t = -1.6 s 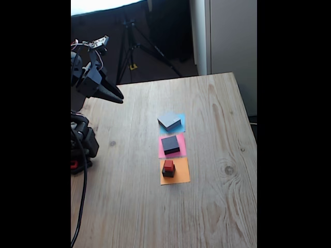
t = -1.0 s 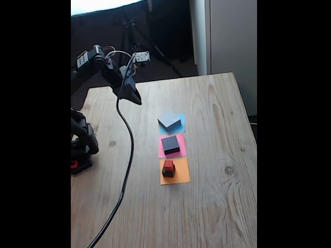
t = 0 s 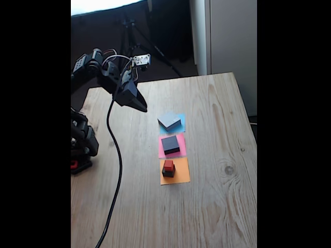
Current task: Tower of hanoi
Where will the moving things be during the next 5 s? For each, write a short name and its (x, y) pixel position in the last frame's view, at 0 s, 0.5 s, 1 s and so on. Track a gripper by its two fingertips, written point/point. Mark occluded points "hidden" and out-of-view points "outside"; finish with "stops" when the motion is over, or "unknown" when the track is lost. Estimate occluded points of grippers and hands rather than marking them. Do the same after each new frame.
black robot gripper: (147, 112)/(147, 108) (151, 117)/(151, 107) (156, 122)/(155, 106) (160, 128)/(158, 108) (163, 135)/(161, 114) (167, 143)/(164, 120) (166, 149)/(165, 127) (167, 151)/(166, 129) (166, 152)/(165, 130) (167, 153)/(165, 133) (169, 153)/(167, 133)

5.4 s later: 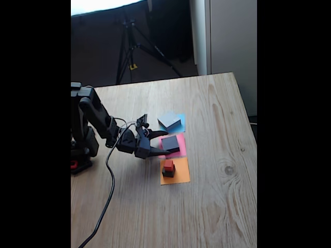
dark grey square block: (170, 145) (171, 145) (171, 144) (170, 139) (165, 121) (150, 92) (135, 74) (143, 92) (157, 104) (166, 111) (167, 115)
black robot gripper: (171, 152)/(169, 133) (172, 152)/(169, 136) (172, 151)/(169, 136) (172, 145)/(169, 131) (167, 127)/(165, 113) (152, 98)/(149, 86) (137, 80)/(134, 70) (145, 97)/(142, 88) (160, 108)/(154, 99) (169, 113)/(163, 105) (171, 118)/(163, 110)

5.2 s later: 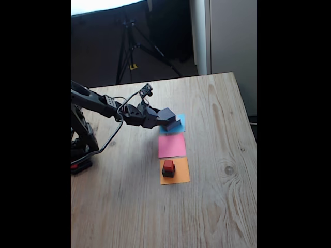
black robot gripper: (170, 120)/(162, 111) (170, 121)/(162, 111) (170, 122)/(162, 111) (171, 116)/(163, 105) (173, 106)/(164, 95) (146, 97)/(145, 93) (128, 86)/(128, 82) (124, 101)/(126, 96) (134, 132)/(139, 122) (159, 153)/(166, 130) (168, 162)/(174, 140)

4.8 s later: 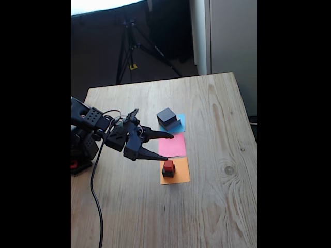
small red cube: (169, 166) (169, 166) (169, 166) (169, 166) (169, 166) (169, 166) (169, 165) (172, 160) (169, 140) (153, 114) (132, 91)
black robot gripper: (168, 159)/(174, 137) (170, 165)/(175, 144) (170, 168)/(176, 149) (171, 170)/(175, 152) (172, 171)/(176, 154) (172, 171)/(175, 158) (171, 170)/(174, 161) (175, 164)/(178, 156) (172, 144)/(174, 135) (156, 119)/(157, 109) (136, 95)/(136, 86)

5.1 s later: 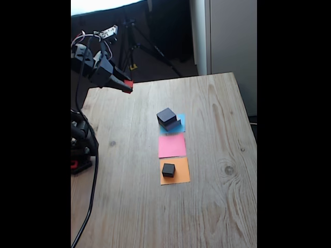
small red cube: (128, 86) (150, 122) (164, 136) (168, 140) (170, 142) (172, 143) (172, 145) stops
black robot gripper: (131, 90)/(132, 82) (154, 126)/(153, 118) (168, 138)/(166, 131) (172, 143)/(171, 135) (174, 145)/(173, 137) (176, 146)/(176, 138) (176, 147)/(175, 139) (176, 145)/(175, 132) (171, 141)/(169, 128) (153, 142)/(153, 138) (126, 135)/(128, 130)

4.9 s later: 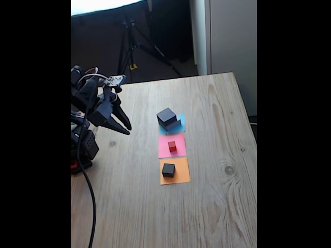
black robot gripper: (129, 134)/(131, 129) (114, 138)/(117, 133) (137, 162)/(146, 142) (152, 171)/(160, 146) (160, 171)/(166, 147) (163, 173)/(169, 150) (166, 176)/(171, 153) (168, 178)/(173, 156) (168, 179)/(173, 158) (168, 179)/(173, 159) (168, 177)/(173, 162)

